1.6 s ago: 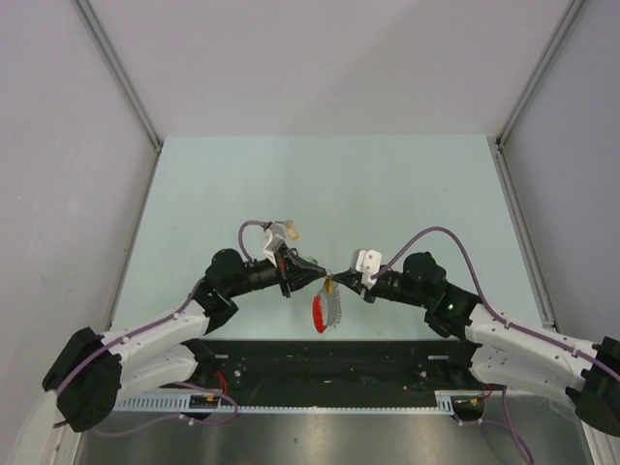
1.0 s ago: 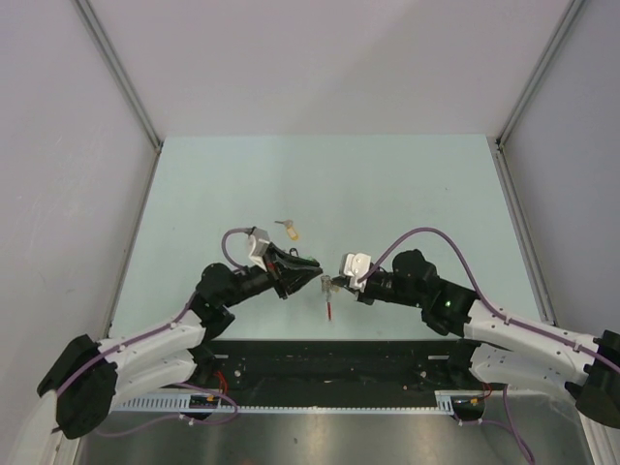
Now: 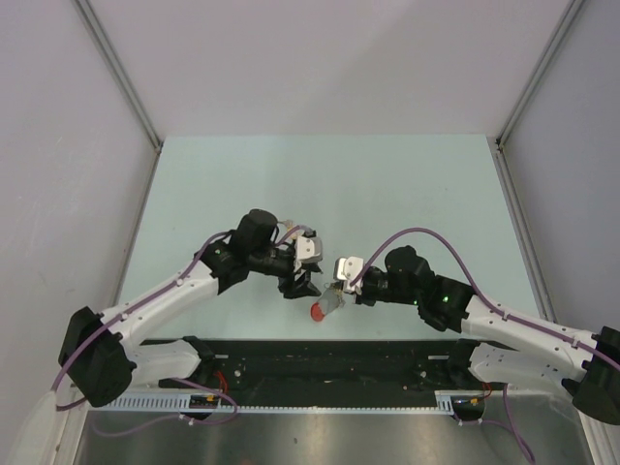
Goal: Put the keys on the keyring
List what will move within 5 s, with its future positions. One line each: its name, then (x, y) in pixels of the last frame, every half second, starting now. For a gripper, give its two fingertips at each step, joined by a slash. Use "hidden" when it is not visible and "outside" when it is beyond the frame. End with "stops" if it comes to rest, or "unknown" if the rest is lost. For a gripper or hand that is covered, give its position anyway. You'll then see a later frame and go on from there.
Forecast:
robot's left gripper: (320, 272)/(321, 293) (328, 277)/(327, 289) (330, 287)/(330, 291) (328, 288)/(328, 288) (327, 280)/(327, 280) (319, 269)/(322, 277) (310, 251)/(320, 286) (321, 256)/(323, 290) (325, 277)/(325, 288) (327, 283)/(326, 291) (326, 289)/(324, 299)

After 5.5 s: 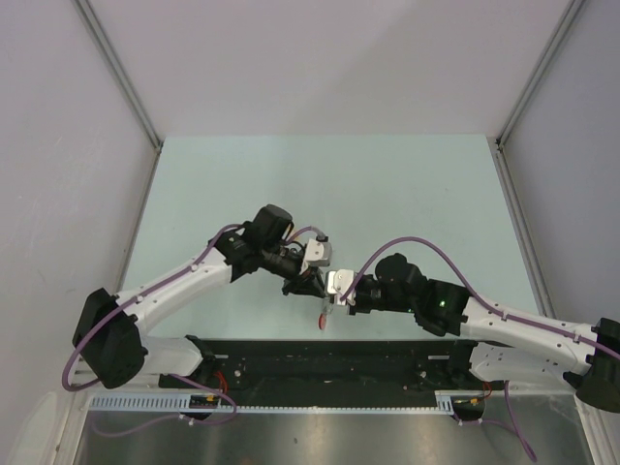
robot's left gripper: (326, 294)/(326, 296) (327, 292)/(327, 292) (326, 285)/(326, 285) (327, 282)/(327, 282) (322, 273)/(322, 288) (324, 277)/(322, 294) (325, 286)/(324, 296) (325, 290)/(325, 295) (325, 293)/(325, 293) (327, 286)/(327, 286) (326, 283)/(326, 283)

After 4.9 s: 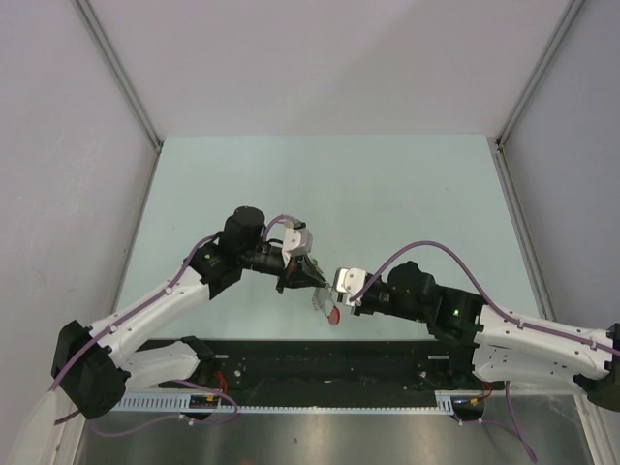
metal keyring holder with red handle: (325, 305) (324, 301) (349, 273) hidden (336, 298) (328, 304) (327, 299) (331, 297) (349, 284) stops
key with yellow tag: hidden hidden hidden hidden hidden hidden hidden (334, 308) (353, 297) hidden hidden
robot's left gripper: (325, 283)/(325, 283) (322, 262)/(324, 283) (296, 239)/(310, 274) (257, 226)/(285, 252) (241, 222)/(273, 244) (241, 223)/(273, 244) (245, 225)/(276, 247) (246, 225)/(277, 248) stops
robot's right gripper: (333, 287)/(333, 287) (332, 283)/(332, 283) (352, 254)/(352, 254) (344, 258)/(344, 258) (323, 315)/(323, 314) (315, 314)/(323, 300) (324, 308)/(337, 299) (333, 292)/(351, 286) (347, 274)/(365, 270) (329, 304)/(344, 299) (342, 305)/(361, 302)

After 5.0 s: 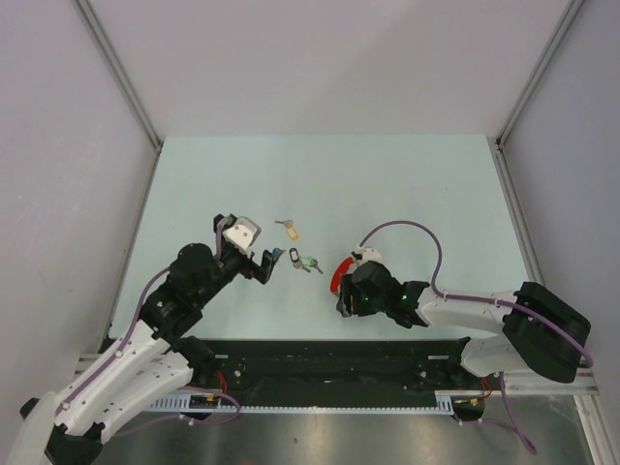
metal keyring holder with red handle: (349, 282) (351, 281) (353, 281) (353, 280) (353, 280) (355, 278) (358, 276) (359, 273) (359, 270) (345, 268) (330, 284)
key with yellow tag: hidden hidden hidden hidden hidden hidden hidden hidden (364, 280) (340, 267) (325, 279)
robot's left gripper: (250, 227)/(280, 249) (250, 227)/(280, 249) (250, 227)/(280, 249) (250, 227)/(280, 249) (251, 227)/(281, 249) (251, 227)/(281, 250) (251, 227)/(281, 250) (250, 227)/(280, 249) (251, 227)/(281, 250) (270, 234)/(294, 262) (298, 240)/(311, 271)
robot's right gripper: (338, 306)/(357, 303) (355, 299)/(367, 297) (357, 305)/(362, 304) (354, 306)/(359, 305) (360, 305)/(364, 304) (370, 303)/(370, 303) (373, 302)/(373, 302) (378, 294)/(378, 294) (375, 291)/(375, 291) (360, 263)/(360, 263) (340, 266)/(340, 266)

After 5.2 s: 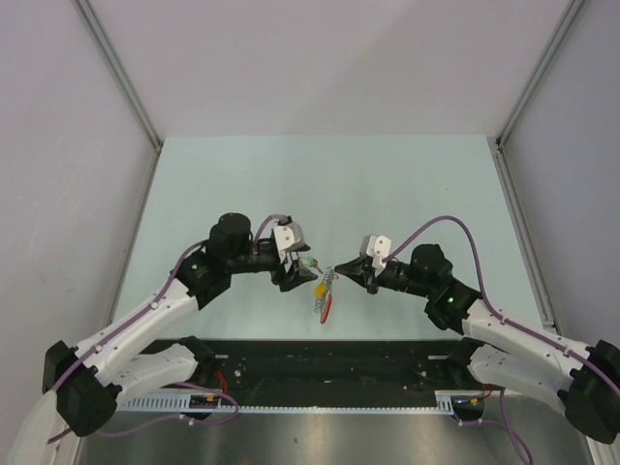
metal keyring holder with red handle: (325, 295) (327, 295) (325, 297) (323, 298) (326, 294) (335, 287) (338, 291) (335, 290) (330, 281) (326, 277) (330, 287)
key with yellow tag: (321, 289) (321, 297) hidden hidden hidden (334, 297) (336, 297) (335, 294) (328, 287) (324, 283) hidden
robot's left gripper: (310, 250)/(317, 276) (320, 261)/(324, 281) (328, 277)/(329, 285) (329, 282)/(329, 282) (327, 280)/(327, 280) (328, 269)/(328, 269) (331, 269)/(331, 269) (331, 269)/(331, 269) (332, 268)/(332, 270) (312, 244)/(322, 262) (303, 254)/(314, 272)
robot's right gripper: (335, 267)/(335, 267) (330, 273)/(330, 273) (329, 278)/(329, 278) (330, 280)/(331, 279) (341, 273)/(344, 264) (339, 276)/(342, 267) (336, 272)/(338, 263) (334, 268)/(335, 264) (332, 268)/(332, 268) (334, 249)/(334, 249) (343, 269)/(343, 269)

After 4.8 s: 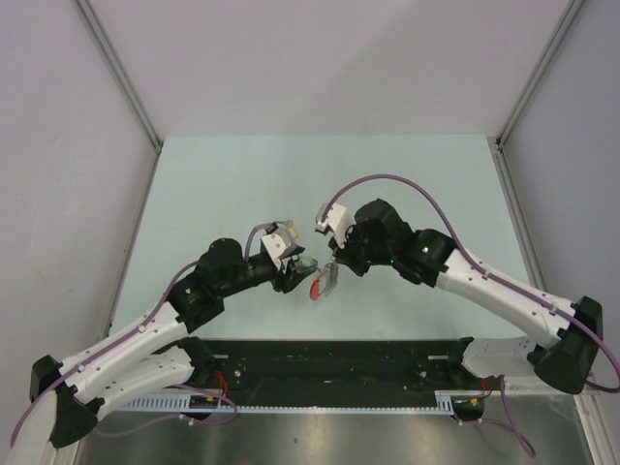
metal keyring holder with red handle: (325, 281) (340, 298) (341, 305) (341, 307) (337, 307) stops
robot's left gripper: (305, 250)/(316, 268) (309, 266)/(318, 282) (329, 275)/(333, 288) (336, 284)/(338, 291) (329, 294)/(331, 300) (333, 289)/(334, 295) (337, 290)/(338, 293) (334, 293)/(334, 293) stops
robot's right gripper: (337, 259)/(337, 259) (344, 282)/(344, 282) (341, 288)/(341, 288) (339, 290)/(339, 290) (340, 289)/(340, 289) (339, 290)/(339, 290) (339, 292)/(339, 292) (346, 285)/(347, 279) (345, 293)/(347, 288) (338, 291)/(340, 286) (337, 291)/(339, 287)

